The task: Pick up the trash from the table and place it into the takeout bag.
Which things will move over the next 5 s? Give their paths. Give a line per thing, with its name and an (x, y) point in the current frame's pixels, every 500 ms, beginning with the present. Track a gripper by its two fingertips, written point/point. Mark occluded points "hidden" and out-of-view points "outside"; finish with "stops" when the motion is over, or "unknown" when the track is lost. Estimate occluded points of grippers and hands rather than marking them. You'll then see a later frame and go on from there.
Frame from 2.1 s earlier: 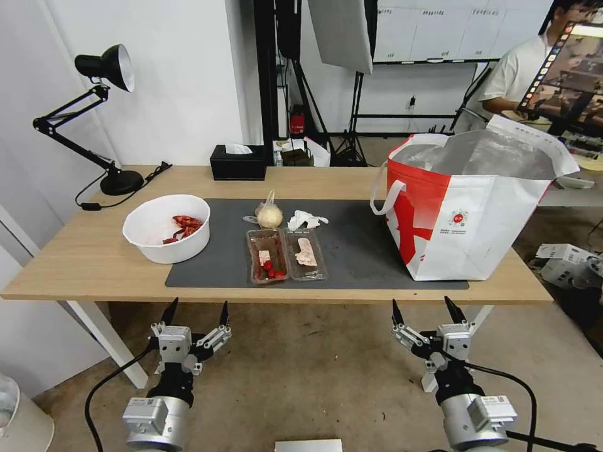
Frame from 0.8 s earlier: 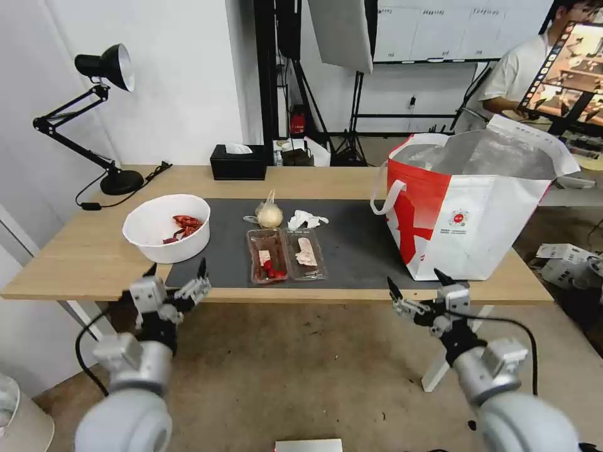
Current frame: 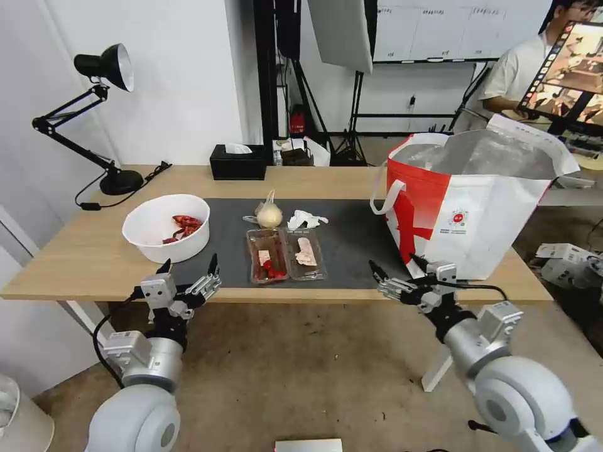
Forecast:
clear plastic clamshell food container: (286, 255) (286, 255) (286, 255) (286, 255) (286, 255) (286, 255) (286, 255) (283, 253) (277, 252) (268, 253) (265, 254)
robot's left gripper: (168, 262)/(215, 255) (161, 268)/(210, 262) (152, 271)/(201, 264) (149, 274)/(197, 266) (149, 274)/(197, 266) (152, 274)/(200, 266) (150, 276)/(197, 267) stops
robot's right gripper: (411, 256)/(371, 261) (346, 276)/(323, 252) (312, 278)/(290, 250) (302, 283)/(280, 254) (300, 283)/(279, 253) (308, 285)/(288, 255) (308, 283)/(289, 252) (313, 276)/(296, 245) (316, 245)/(295, 221) (274, 262)/(250, 238) (281, 237)/(254, 219)

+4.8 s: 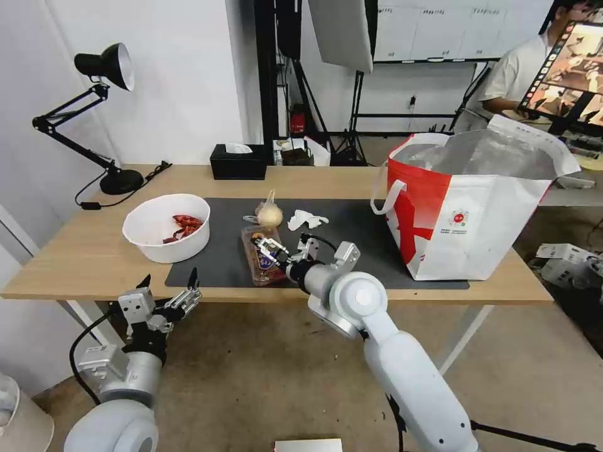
robot's left gripper: (147, 278)/(195, 269) (152, 271)/(198, 262) (167, 270)/(209, 261) (188, 274)/(225, 263) (214, 282)/(242, 266) (216, 283)/(243, 266) (221, 279)/(248, 262) (233, 278)/(258, 261) (239, 281)/(265, 263) (245, 280)/(268, 261) (255, 273)/(265, 264)
robot's right gripper: (277, 263)/(252, 240) (276, 197)/(255, 204) (258, 216)/(255, 219) (251, 230)/(251, 230) (251, 236)/(251, 236) (252, 237)/(252, 238) (251, 237)/(251, 237) (257, 240)/(257, 240) stops

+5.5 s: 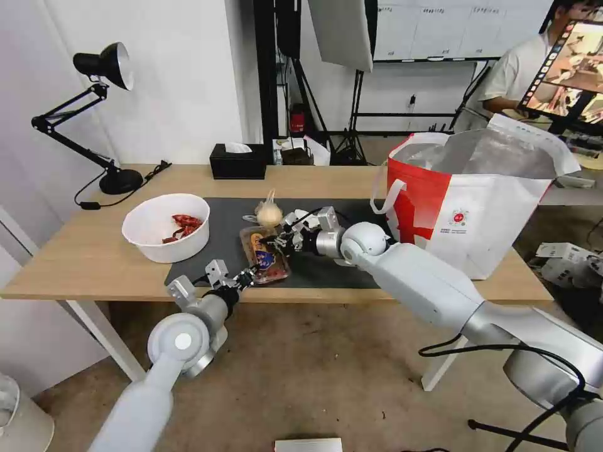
clear plastic clamshell food container: (265, 255) (255, 247) (238, 193) (327, 146) (416, 99) hidden hidden hidden hidden hidden hidden
robot's left gripper: (257, 265)/(257, 265) (246, 256)/(246, 256) (233, 201)/(233, 201) (291, 132)/(291, 132) (397, 101)/(397, 101) (424, 130)/(427, 132) (416, 112)/(442, 127) (319, 150)/(359, 168) (216, 228)/(257, 241) (161, 292)/(206, 299) (165, 299)/(210, 304)
robot's right gripper: (262, 240)/(262, 240) (293, 199)/(290, 201) (360, 223)/(338, 234) (402, 263)/(366, 277) (423, 282)/(384, 293) (422, 287)/(382, 298) (417, 290)/(378, 301) (430, 280)/(388, 289) (431, 276)/(388, 287) (447, 292)/(401, 301) (442, 299)/(397, 307)

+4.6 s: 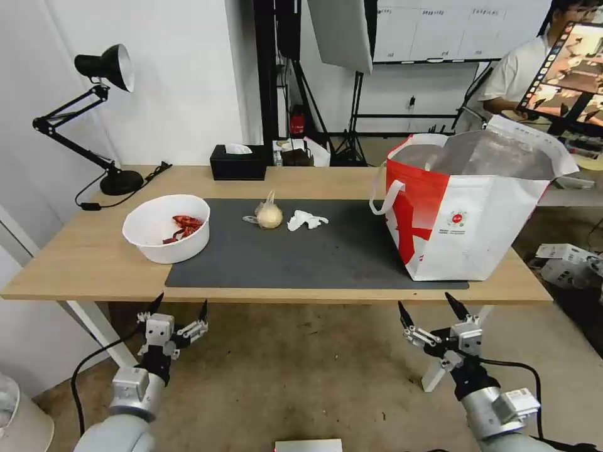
crumpled white tissue: (306, 220) (306, 220) (306, 220) (306, 220) (306, 220) (306, 220) (306, 220) (310, 215) (337, 192) (365, 169) (453, 127)
robot's left gripper: (161, 296)/(206, 302) (166, 299)/(211, 305) (168, 297)/(212, 303) (162, 294)/(207, 299) (157, 292)/(201, 296) (153, 294)/(198, 299) (153, 295)/(198, 299) (156, 296)/(200, 300) (156, 296)/(201, 300) (161, 294)/(207, 299) (174, 286)/(220, 292)
robot's right gripper: (446, 295)/(400, 304) (440, 300)/(396, 308) (423, 299)/(380, 308) (379, 235)/(345, 248) (324, 200)/(293, 209) (316, 201)/(286, 208) (316, 210)/(291, 216) (307, 217)/(301, 219) (311, 205)/(311, 205) (374, 158)/(374, 158) (453, 129)/(452, 129)

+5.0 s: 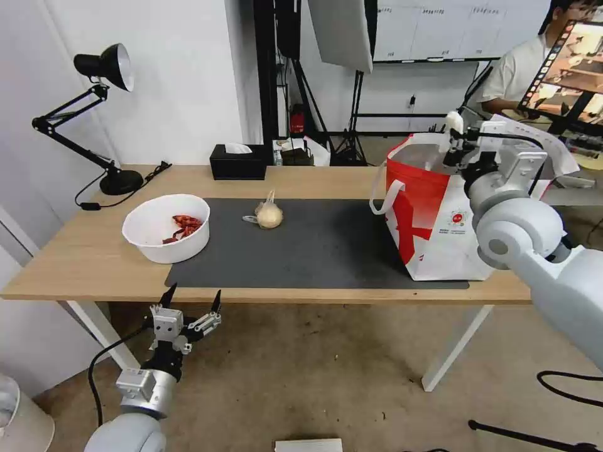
crumpled white tissue: (453, 127) (463, 136) hidden hidden hidden hidden hidden hidden hidden hidden hidden
robot's left gripper: (174, 286)/(220, 292) (176, 282)/(222, 288) (176, 280)/(222, 285) (159, 287)/(207, 289) (160, 297)/(207, 298) (163, 302)/(210, 303) (166, 303)/(212, 305) (177, 291)/(221, 295) (171, 292)/(216, 295) (167, 294)/(212, 296) (165, 294)/(210, 296)
robot's right gripper: (453, 129)/(452, 129) (474, 139)/(458, 139) (462, 137)/(421, 137) (402, 182)/(360, 188) (407, 271)/(367, 279) (402, 291)/(362, 299) (399, 295)/(360, 303) (374, 254)/(338, 261) (319, 207)/(286, 215) (280, 192)/(250, 200) (282, 203)/(254, 214)

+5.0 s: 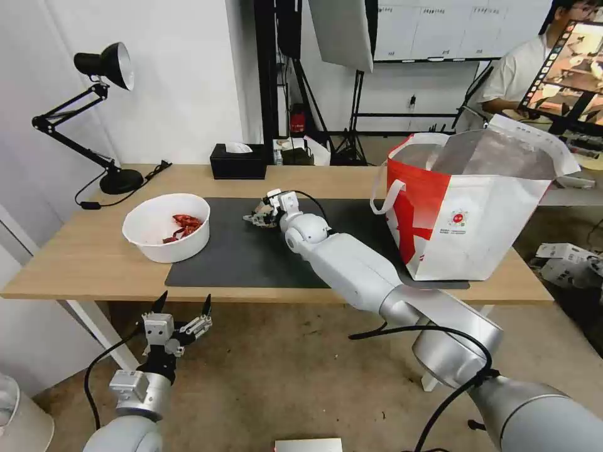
bun in small plastic bag: (269, 215) (266, 213) (300, 179) (349, 134) hidden hidden hidden hidden hidden hidden hidden
robot's left gripper: (165, 294)/(210, 296) (164, 294)/(210, 296) (164, 295)/(210, 297) (168, 297)/(214, 300) (170, 299)/(217, 302) (170, 299)/(217, 302) (170, 299)/(217, 302) (170, 300)/(217, 303) (170, 298)/(218, 301) (161, 295)/(211, 296) (154, 299)/(204, 300)
robot's right gripper: (282, 203)/(254, 214) (276, 213)/(259, 220) (290, 185)/(286, 186) (405, 123)/(401, 123) (446, 136)/(439, 137) (462, 131)/(426, 132) (463, 138)/(414, 139) (464, 138)/(414, 139) (456, 137)/(409, 129) (391, 135)/(347, 151) (403, 234)/(363, 252)

